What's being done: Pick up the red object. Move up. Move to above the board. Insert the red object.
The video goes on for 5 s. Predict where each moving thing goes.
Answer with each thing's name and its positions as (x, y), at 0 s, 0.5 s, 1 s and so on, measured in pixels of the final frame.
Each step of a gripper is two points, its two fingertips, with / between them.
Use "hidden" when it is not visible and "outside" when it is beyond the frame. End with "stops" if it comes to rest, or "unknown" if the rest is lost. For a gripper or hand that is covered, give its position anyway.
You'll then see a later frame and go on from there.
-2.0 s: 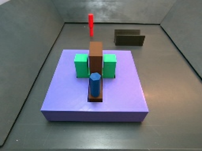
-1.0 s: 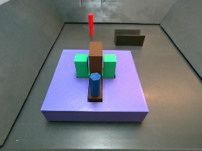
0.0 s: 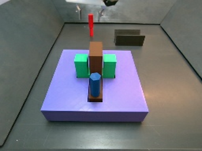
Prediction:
gripper: (98, 20)/(80, 18) (98, 22)/(80, 21) (93, 22)/(85, 21) (94, 21)/(86, 20) (93, 21)/(85, 20) (94, 21)/(86, 20) (95, 5)/(86, 4) outside outside outside outside

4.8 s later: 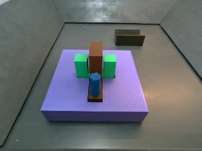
red peg: hidden hidden (97, 12) (98, 30) (97, 37) stops
gripper: outside outside (104, 7)/(89, 6) (104, 31)/(91, 29) (104, 34)/(91, 32) (107, 35)/(94, 33) (106, 35)/(94, 33) (106, 35)/(93, 33) (106, 36)/(93, 34) (106, 35)/(94, 33) (106, 34)/(94, 32)

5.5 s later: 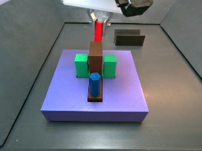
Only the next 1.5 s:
red peg: (98, 38) (97, 39) (97, 42) (96, 49)
gripper: (105, 34)/(93, 32) (105, 36)/(93, 34) (103, 39)/(91, 37) (103, 48)/(92, 45)

